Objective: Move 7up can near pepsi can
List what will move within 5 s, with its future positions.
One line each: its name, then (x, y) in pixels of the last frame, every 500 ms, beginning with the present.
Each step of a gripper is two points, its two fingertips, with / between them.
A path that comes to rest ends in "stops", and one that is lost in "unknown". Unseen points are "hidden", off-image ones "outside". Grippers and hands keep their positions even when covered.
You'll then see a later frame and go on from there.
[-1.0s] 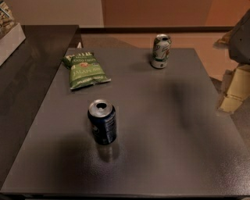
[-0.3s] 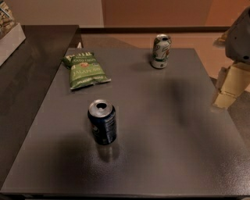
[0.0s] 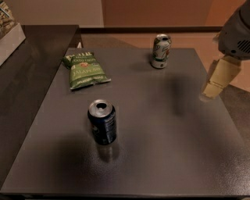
robot gripper with beige fingers: (204, 98)/(214, 40) (192, 84)/(213, 38) (179, 71)/(203, 36) (168, 64)/(192, 34) (161, 60)/(185, 32) (156, 58)/(180, 31) (154, 56)/(177, 30) (155, 51)/(166, 37) (155, 48)/(162, 39) (153, 49)/(158, 39) (151, 52)/(154, 41)

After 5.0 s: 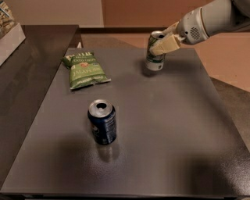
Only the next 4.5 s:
white and green 7up can: (156, 51) (156, 58) (157, 62) (151, 69) (145, 79) (142, 91) (139, 101) (137, 108) (133, 111) (133, 110)
robot gripper with beige fingers: (151, 52)/(154, 41) (152, 58)/(154, 46) (152, 63)/(154, 50) (147, 71)/(148, 57) (142, 81)/(141, 65) (141, 94)/(138, 74) (139, 105)/(134, 83) (137, 113)/(131, 89) (132, 117)/(127, 93) (143, 131)/(129, 80)

